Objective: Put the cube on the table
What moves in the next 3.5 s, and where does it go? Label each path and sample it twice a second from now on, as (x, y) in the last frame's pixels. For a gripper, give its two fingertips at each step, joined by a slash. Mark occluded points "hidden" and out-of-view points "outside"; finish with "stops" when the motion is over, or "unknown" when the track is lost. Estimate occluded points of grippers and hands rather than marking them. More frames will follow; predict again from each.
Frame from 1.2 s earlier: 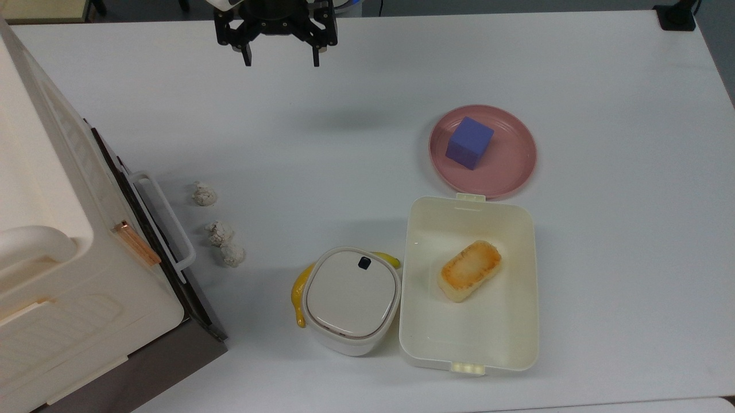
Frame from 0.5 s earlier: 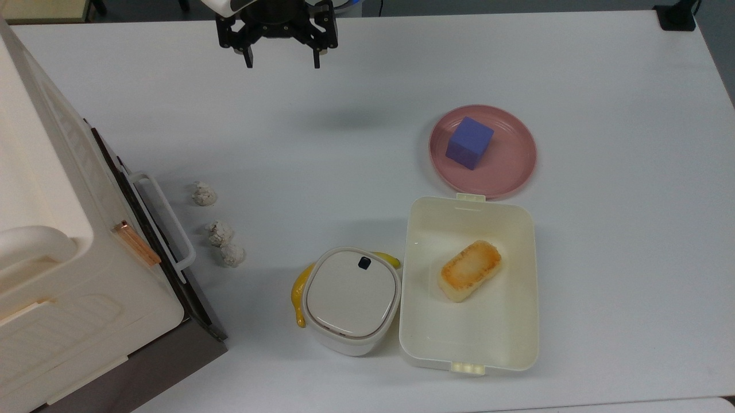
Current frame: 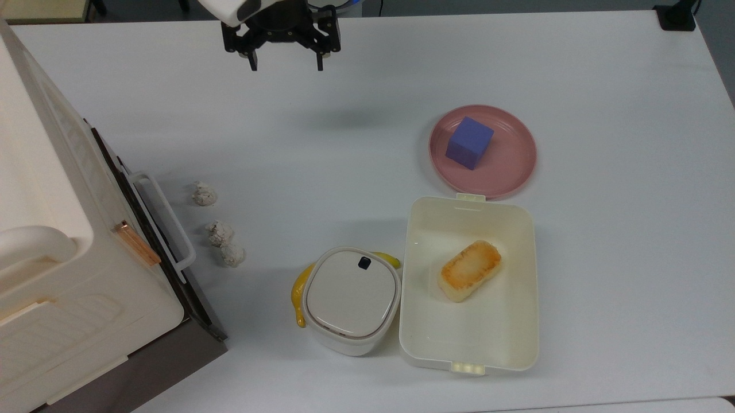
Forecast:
blue cube: (470, 143) (470, 143) (470, 143) (470, 144) (467, 147) (426, 149) (338, 160) (339, 155)
pink plate: (482, 151) (482, 151) (482, 151) (482, 151) (482, 152) (475, 154) (466, 154) (466, 154)
gripper: (258, 67)/(318, 67) (341, 94)/(389, 76) (408, 108)/(444, 79) (441, 135)/(471, 108) (451, 149)/(471, 134) (412, 145)/(433, 134) (308, 154)/(347, 146) (272, 110)/(329, 112)

